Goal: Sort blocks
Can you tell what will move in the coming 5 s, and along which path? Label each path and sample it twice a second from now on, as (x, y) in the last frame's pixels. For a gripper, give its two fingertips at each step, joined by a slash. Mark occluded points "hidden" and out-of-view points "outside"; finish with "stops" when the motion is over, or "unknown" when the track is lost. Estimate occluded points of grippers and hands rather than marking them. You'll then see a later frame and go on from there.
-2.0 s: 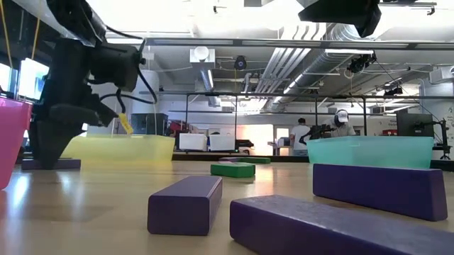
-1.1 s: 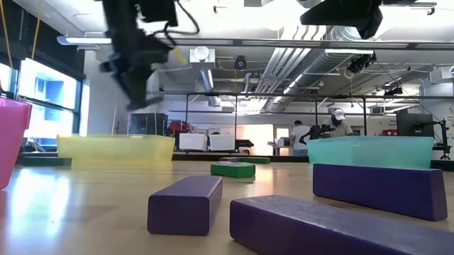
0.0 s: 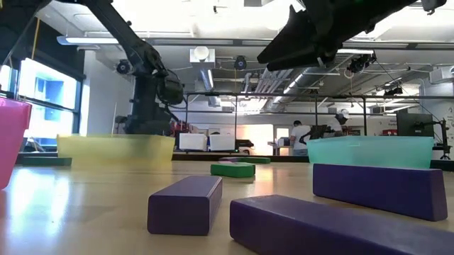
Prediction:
robot's left gripper: (136, 153)/(140, 154) (139, 151)/(147, 154) (166, 113)/(174, 112) (189, 72)/(196, 62) (216, 67)/(226, 50) (221, 79)/(233, 61) (222, 77)/(233, 59) (231, 44)/(238, 22) outside outside outside
robot's right gripper: (261, 60)/(269, 67) (261, 60)/(269, 68) (284, 26)/(289, 42) outside/(326, 16) (336, 100)/(324, 120) (337, 158)/(341, 161) (355, 195)/(356, 192) (302, 54)/(304, 56) outside outside outside

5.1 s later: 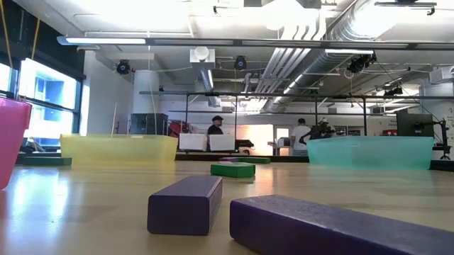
purple block: hidden hidden (205, 46) (143, 118) (126, 143) (117, 153) stops
robot's left gripper: outside outside (201, 40)/(202, 40) (144, 110)/(145, 111) (131, 140)/(132, 141) (123, 137)/(130, 140) (159, 89)/(167, 86) (214, 8)/outside outside outside outside
robot's right gripper: outside outside (337, 17)/(336, 34) (337, 15)/(336, 33) (337, 15)/(336, 33) (337, 15)/(336, 33) (341, 18)/(339, 35) outside outside outside outside

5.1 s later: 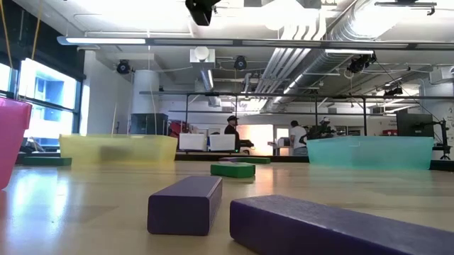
red block: hidden hidden hidden (451, 187) (437, 136) (417, 60) hidden hidden hidden hidden hidden
robot's right gripper: outside outside outside outside outside outside/(410, 4) outside outside stops

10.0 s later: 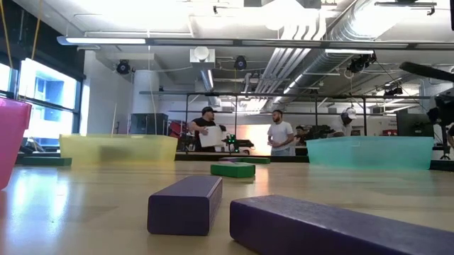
green block: hidden (445, 179) (441, 180) (441, 180) (441, 180) (440, 180) (400, 152) (333, 106) (355, 133) (353, 157) (364, 161)
robot's right gripper: outside outside (380, 139)/(381, 140) outside/(435, 110) outside outside (420, 152)/(417, 154) (336, 105)/(341, 105) (353, 131)/(358, 131) (346, 151)/(352, 151) (348, 161)/(355, 160)

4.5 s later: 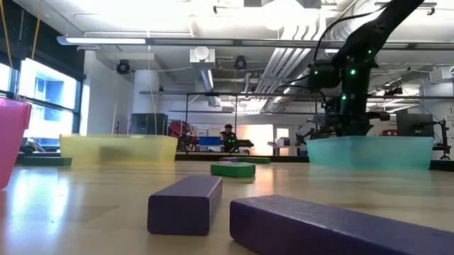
green block: (353, 157) (364, 161) (376, 164) stops
robot's right gripper: (346, 151)/(352, 151) (348, 161)/(355, 160) (351, 159)/(362, 157) (351, 129)/(362, 129) (359, 133)/(365, 131) (346, 116)/(350, 115) (327, 57)/(329, 60) (389, 46)/(383, 54) outside outside outside

